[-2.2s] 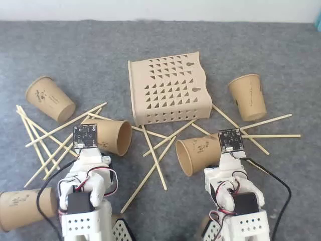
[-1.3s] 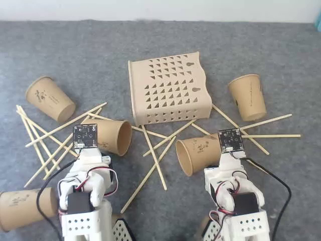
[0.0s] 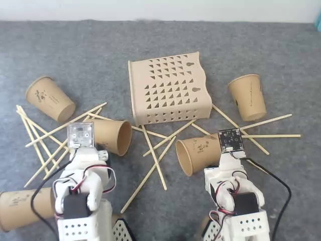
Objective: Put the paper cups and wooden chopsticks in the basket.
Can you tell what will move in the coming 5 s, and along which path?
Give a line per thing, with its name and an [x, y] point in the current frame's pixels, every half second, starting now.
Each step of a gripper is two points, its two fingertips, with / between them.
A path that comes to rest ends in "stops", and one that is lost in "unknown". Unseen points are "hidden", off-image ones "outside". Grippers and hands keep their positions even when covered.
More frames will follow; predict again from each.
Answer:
beige plastic basket: [170, 89] [170, 89] [170, 89] [170, 89] [170, 89] [170, 88] [167, 86] [159, 82] [162, 82] [166, 85] [166, 85]
left gripper: [98, 147]/[93, 147] [92, 132]/[87, 133] [86, 120]/[81, 121] [96, 124]/[91, 126] [95, 120]/[91, 123] stops
right gripper: [216, 166]/[221, 165] [241, 154]/[246, 155] [250, 133]/[256, 134] [245, 101]/[253, 103] [215, 86]/[227, 86] [200, 80]/[212, 79] [198, 78]/[207, 77] [193, 76]/[199, 75] [195, 69]/[201, 68] [207, 73]/[213, 73] [226, 98]/[232, 98]

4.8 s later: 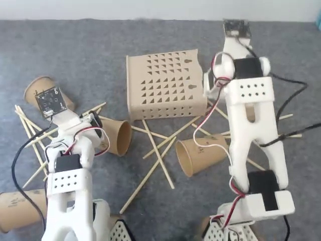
beige plastic basket: [166, 85] [166, 85] [166, 85] [166, 85] [163, 84] [148, 79] [139, 76] [124, 71] [112, 68] [107, 68] [103, 68]
left gripper: [93, 117]/[89, 120] [95, 120]/[91, 123] [100, 108]/[89, 112] [133, 88]/[117, 91] [137, 82]/[124, 83] [119, 78]/[112, 80] [104, 80]/[98, 83] [97, 84]/[90, 87] [89, 85]/[83, 89] [80, 70]/[74, 74] [74, 54]/[65, 59]
right gripper: [219, 82]/[225, 81] [236, 123]/[242, 123] [235, 130]/[241, 130] [235, 130]/[241, 130] [235, 130]/[241, 130] [235, 130]/[241, 130] [235, 130]/[241, 130] [235, 130]/[241, 130] [235, 130]/[241, 130] [233, 131]/[239, 131] [231, 132]/[237, 132]

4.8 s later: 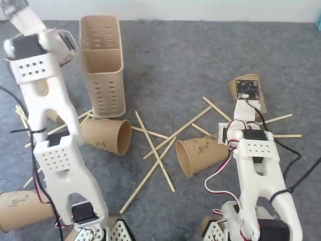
beige plastic basket: [103, 68] [103, 68] [105, 69] [106, 71] [107, 55] [118, 38] [127, 39] [130, 47] [131, 47] [133, 44] [133, 42]
left gripper: [73, 58]/[67, 62] [74, 48]/[63, 54] [82, 53]/[74, 57] [90, 57]/[85, 60] [95, 52]/[91, 56] [105, 42]/[102, 47] [115, 46]/[113, 51] [123, 48]/[115, 58] [113, 43]/[102, 56] [92, 38]/[82, 50] [71, 52]/[61, 62]
right gripper: [231, 132]/[237, 132] [230, 132]/[236, 132] [230, 132]/[236, 132] [230, 132]/[236, 132] [230, 132]/[236, 132] [230, 132]/[236, 132] [230, 132]/[236, 132] [230, 133]/[236, 133] [230, 132]/[236, 132] [231, 131]/[237, 131] [235, 107]/[242, 107]

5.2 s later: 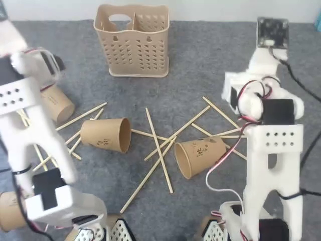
beige plastic basket: [133, 42] [133, 42] [133, 42] [133, 43] [132, 44] [135, 46] [149, 54] [163, 62] [174, 69] [182, 71] [182, 71]
left gripper: [62, 62]/[52, 71] [50, 95]/[43, 104] [68, 115]/[59, 123] [75, 123]/[66, 131] [75, 122]/[67, 130] [74, 121]/[67, 130] [75, 122]/[67, 130] [75, 123]/[67, 131] stops
right gripper: [238, 91]/[245, 92] [213, 53]/[222, 53] [185, 44]/[197, 45] [171, 41]/[183, 42] [167, 42]/[177, 43] [167, 44]/[175, 45] [182, 49]/[190, 50] [197, 54]/[204, 55] [209, 59]/[215, 60] [219, 60]/[227, 61] [229, 70]/[242, 72]

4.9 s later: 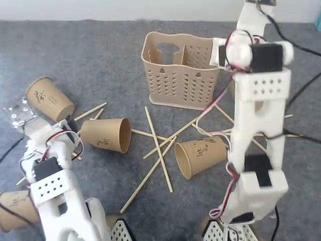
brown paper cup: [106, 135] [106, 135] [106, 135] [106, 135] [106, 135] [104, 134] [113, 128] [81, 126] [43, 136] [39, 142] [39, 143]
brown paper cup: [200, 156] [200, 156] [200, 156] [200, 156] [200, 156] [200, 156] [200, 156] [200, 156] [200, 156] [200, 156] [212, 150]
left gripper: [75, 123]/[67, 131] [86, 123]/[74, 131] [108, 137]/[91, 138] [127, 149]/[108, 142] [127, 141]/[110, 136] [117, 137]/[110, 135] [108, 127]/[104, 126] [72, 128]/[67, 129] [37, 139]/[33, 143] [35, 146]/[31, 150] [35, 147]/[31, 150]
right gripper: [224, 61]/[237, 63] [250, 106]/[261, 107] [268, 137]/[277, 139] [275, 155]/[282, 158] [282, 162]/[289, 165] [284, 163]/[290, 167] [269, 151]/[278, 154] [221, 158]/[233, 153] [188, 161]/[202, 150] [181, 156]/[193, 146] [205, 149]/[214, 142]

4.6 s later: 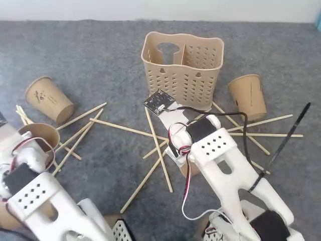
brown paper cup: [40, 144] [39, 143] [38, 142] [57, 116] [127, 68] [193, 40] [207, 34] [201, 58] stops
brown paper cup: [200, 156] [215, 149] [231, 142] [254, 147] [256, 146] [275, 137] [276, 137] [276, 136] [271, 124] [252, 89] [234, 54]
left gripper: [36, 147]/[32, 151] [35, 146]/[31, 150] [34, 146]/[30, 149] [46, 113]/[42, 116] [103, 61]/[96, 60] [176, 29]/[170, 28] [195, 21]/[186, 21] [197, 25]/[175, 28] [157, 18]/[132, 25] [113, 69]/[92, 78] [68, 119]/[53, 132]
right gripper: [181, 155]/[192, 146] [211, 147]/[219, 142] [241, 140]/[247, 137] [268, 149]/[274, 150] [269, 146]/[275, 147] [290, 140]/[296, 142] [291, 140]/[297, 141] [292, 138]/[297, 140] [289, 125]/[295, 127] [273, 88]/[279, 89] [256, 50]/[263, 52]

